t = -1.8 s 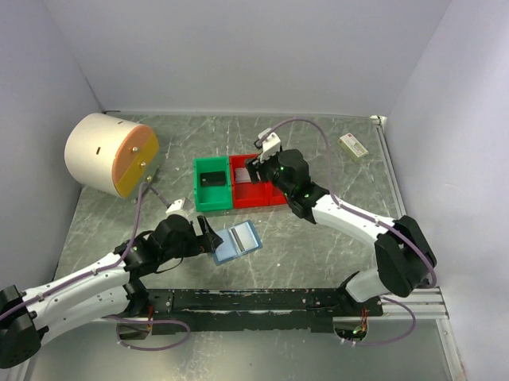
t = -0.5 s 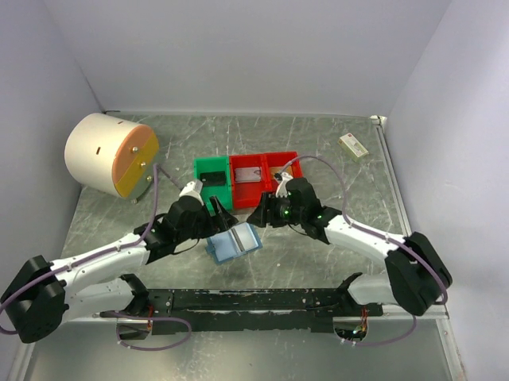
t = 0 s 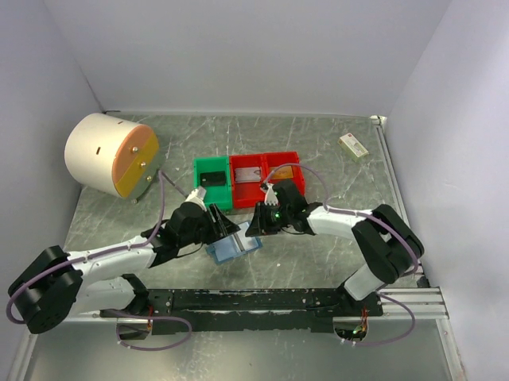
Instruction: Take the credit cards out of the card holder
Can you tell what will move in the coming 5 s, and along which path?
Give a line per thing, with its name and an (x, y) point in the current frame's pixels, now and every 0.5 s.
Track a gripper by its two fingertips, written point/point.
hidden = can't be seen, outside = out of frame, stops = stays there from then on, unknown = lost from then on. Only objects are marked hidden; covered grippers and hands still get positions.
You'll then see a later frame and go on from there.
robot's left gripper: (229, 232)/(239, 227) (233, 240)/(239, 237) (230, 245)/(234, 243) (230, 245)/(233, 243) (236, 242)/(236, 242) (234, 242)/(234, 242) (235, 241)/(235, 241) (234, 241)/(234, 241) (230, 244)/(233, 242) (235, 243)/(236, 243) (229, 243)/(229, 243)

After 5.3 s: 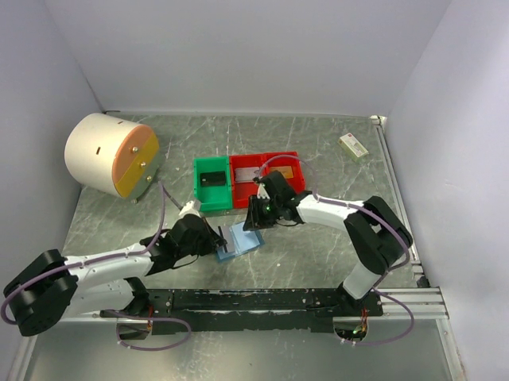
silver card with black stripe: (228, 238) (224, 237) (224, 234) (220, 226) (221, 225) (222, 226) (221, 226) (220, 229) (220, 227) (223, 216) (230, 199)
robot's left gripper: (226, 241)/(226, 241) (221, 240)/(221, 240) (223, 238)/(223, 238) (217, 233)/(217, 233) (219, 230)/(219, 230) (220, 230)/(220, 230) (219, 230)/(219, 230) (218, 234)/(218, 234) (218, 233)/(218, 233) (213, 229)/(219, 233) (198, 228)/(212, 226)
robot's right gripper: (244, 228)/(250, 228) (250, 228)/(259, 227) (254, 238)/(263, 237) (248, 202)/(265, 198) (236, 211)/(239, 207) (232, 218)/(233, 214) (226, 227)/(226, 225) (221, 229)/(221, 228) (220, 230)/(219, 229) (221, 219)/(221, 219) (238, 193)/(238, 192)

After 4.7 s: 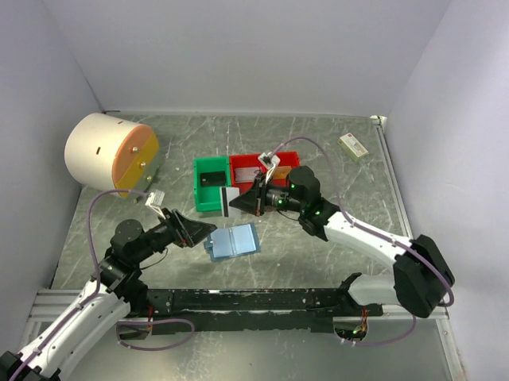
silver card with black stripe: (231, 202) (230, 196) hidden hidden hidden hidden hidden hidden hidden hidden (247, 175)
robot's left gripper: (204, 224)/(214, 225) (194, 231)/(209, 227) (189, 234)/(204, 229) (188, 236)/(203, 230) (189, 238)/(204, 232) stops
robot's right gripper: (230, 203)/(230, 203) (231, 196)/(232, 195) (240, 193)/(240, 192) (255, 181)/(256, 180) (249, 178)/(249, 177) (248, 171)/(249, 170) (249, 170)/(249, 169) (248, 171)/(248, 170) (248, 174)/(250, 168) stops

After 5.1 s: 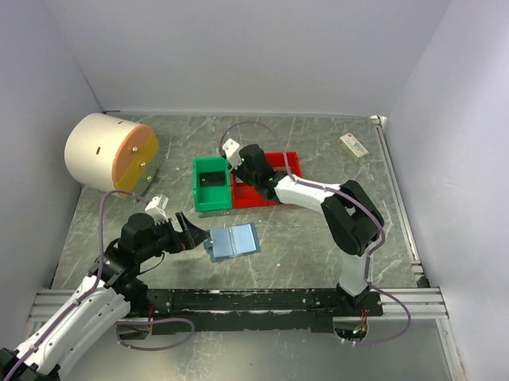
robot's left gripper: (191, 237)/(208, 233) (191, 237)/(208, 233) (191, 238)/(208, 234) (191, 239)/(209, 234) (194, 245)/(211, 240) (199, 245)/(212, 241) (203, 248)/(214, 245) (210, 253)/(215, 252) stops
robot's right gripper: (244, 172)/(249, 166) (242, 185)/(244, 185) (241, 183)/(242, 182) (241, 183)/(244, 182) (243, 206)/(252, 204) (244, 230)/(250, 230) (247, 234)/(253, 234) (244, 236)/(247, 236) (234, 234)/(235, 234) (233, 229)/(237, 229) (241, 233)/(248, 233)

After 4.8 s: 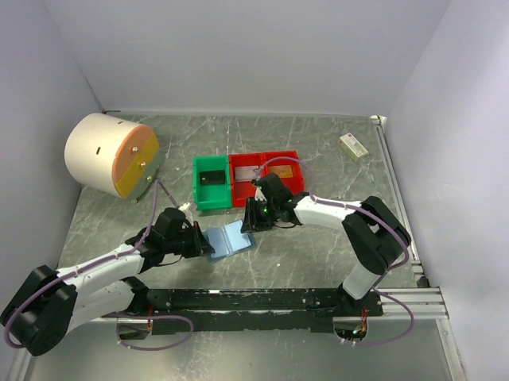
blue card holder: (228, 240) (226, 241) (227, 241) (228, 240) (232, 240) (234, 239) (234, 239) (233, 240) (232, 242) (233, 243) (240, 248)
robot's left gripper: (214, 251)/(214, 251) (213, 252)/(213, 252) (214, 251)/(214, 251) (214, 249)/(214, 249) (210, 250)/(219, 249) (211, 252)/(222, 251) (207, 245)/(221, 242) (211, 242)/(225, 240) (213, 248)/(222, 247) (219, 252)/(221, 252) (229, 253)/(229, 253)
robot's right gripper: (242, 231)/(248, 231) (239, 235)/(245, 236) (233, 238)/(237, 238) (240, 235)/(241, 235) (246, 237)/(247, 237) (245, 239)/(246, 239) (244, 240)/(245, 240) (244, 240)/(245, 240) (243, 241)/(244, 241) (243, 241)/(244, 241) (250, 247)/(251, 247)

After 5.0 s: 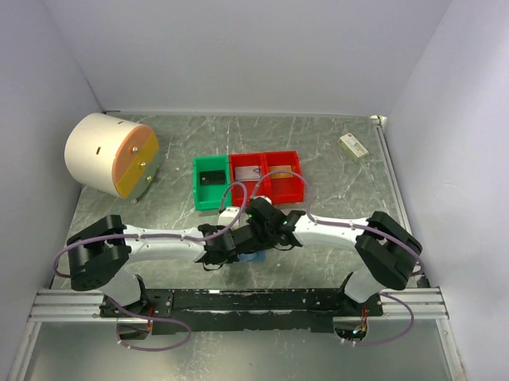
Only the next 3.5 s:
robot's left gripper: (229, 253)/(229, 253) (228, 259)/(242, 260) (228, 256)/(249, 255) (206, 238)/(231, 234) (187, 200)/(216, 198) (144, 156)/(172, 149) (118, 144)/(147, 134) (108, 129)/(140, 120)
robot's right gripper: (250, 249)/(251, 249) (257, 247)/(265, 246) (256, 246)/(260, 245) (258, 229)/(270, 225) (281, 176)/(306, 172) (305, 141)/(333, 141) (325, 109)/(357, 112) (327, 113)/(360, 114)

